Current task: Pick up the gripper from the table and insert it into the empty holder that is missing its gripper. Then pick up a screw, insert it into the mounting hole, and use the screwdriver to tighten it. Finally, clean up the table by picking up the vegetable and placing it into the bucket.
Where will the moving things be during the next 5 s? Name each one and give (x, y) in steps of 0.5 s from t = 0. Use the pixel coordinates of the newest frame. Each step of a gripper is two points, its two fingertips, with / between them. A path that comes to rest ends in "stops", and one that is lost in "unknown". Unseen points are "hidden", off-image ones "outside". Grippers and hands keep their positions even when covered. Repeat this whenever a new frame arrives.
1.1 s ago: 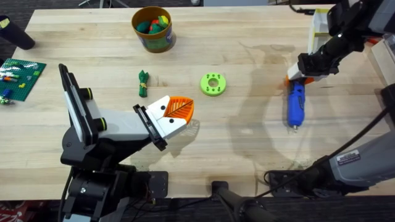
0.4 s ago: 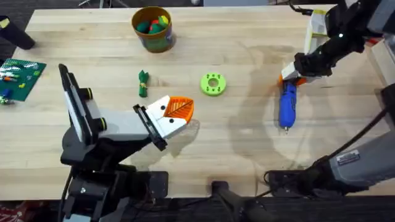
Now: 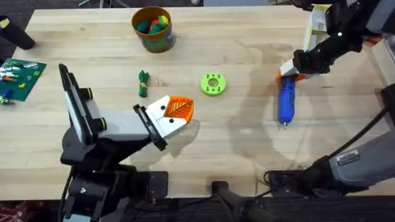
blue electric screwdriver: (287, 96) (289, 93) (285, 93) (284, 93) (283, 93) (283, 93) (283, 93) (283, 93) (283, 92) (282, 92) (285, 84)
robot's right gripper: (284, 79)/(288, 79) (288, 77)/(288, 77) (278, 75)/(294, 75) (278, 71)/(303, 71) (270, 63)/(298, 54) (276, 75)/(306, 68) (269, 85)/(297, 81) (266, 87)/(292, 84) (274, 85)/(284, 84) (280, 84)/(280, 84) (282, 80)/(282, 80)

